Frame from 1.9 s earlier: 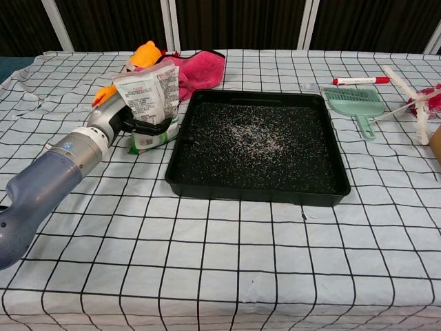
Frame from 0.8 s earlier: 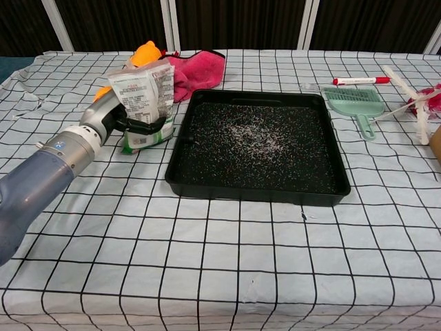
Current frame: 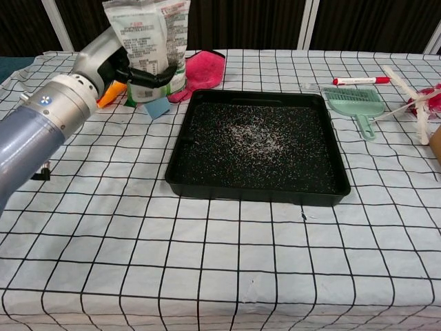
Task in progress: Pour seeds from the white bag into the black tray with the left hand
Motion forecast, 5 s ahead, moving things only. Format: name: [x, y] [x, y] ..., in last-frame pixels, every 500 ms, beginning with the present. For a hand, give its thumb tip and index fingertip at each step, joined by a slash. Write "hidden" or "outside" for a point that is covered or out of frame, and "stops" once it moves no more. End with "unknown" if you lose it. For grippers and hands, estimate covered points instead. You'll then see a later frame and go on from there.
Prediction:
white seed bag: [152, 51] [195, 22] [207, 33] [209, 50] [209, 63] [203, 64] [198, 67] [195, 69] [193, 69] [195, 68] [191, 70]
left robot hand: [175, 66]/[167, 39] [206, 43]/[205, 14] [218, 53]/[220, 26] [215, 74]/[224, 45] [211, 88]/[226, 58] [204, 89]/[219, 59] [198, 91]/[214, 62] [194, 92]/[212, 64] [191, 92]/[210, 65] [193, 91]/[211, 65] [188, 90]/[207, 66]

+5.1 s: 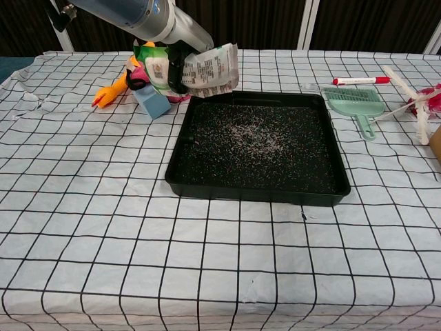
white seed bag: [189, 70] [190, 70] [216, 53] [222, 23] [184, 13] [130, 38] [121, 70] [138, 94] [152, 97] [157, 100] [154, 105]
left robot hand: [186, 90]/[206, 66] [187, 89]/[207, 66] [216, 75]/[231, 47] [233, 43]/[235, 18] [204, 26]/[196, 8] [152, 53]/[145, 27] [142, 84]/[135, 56] [157, 105]/[151, 79] [170, 108]/[165, 82] [175, 110]/[170, 84] [176, 128]/[169, 83]

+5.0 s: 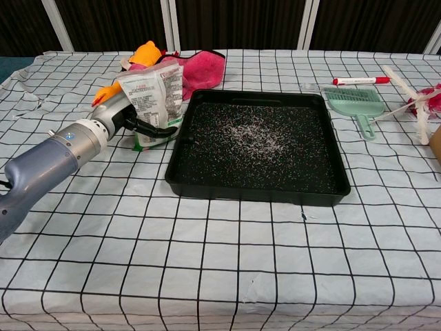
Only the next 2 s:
left robot hand: [176, 128]/[169, 83] [170, 123]/[165, 77] [174, 111]/[175, 63] [162, 90]/[167, 29] [70, 57]/[55, 5]

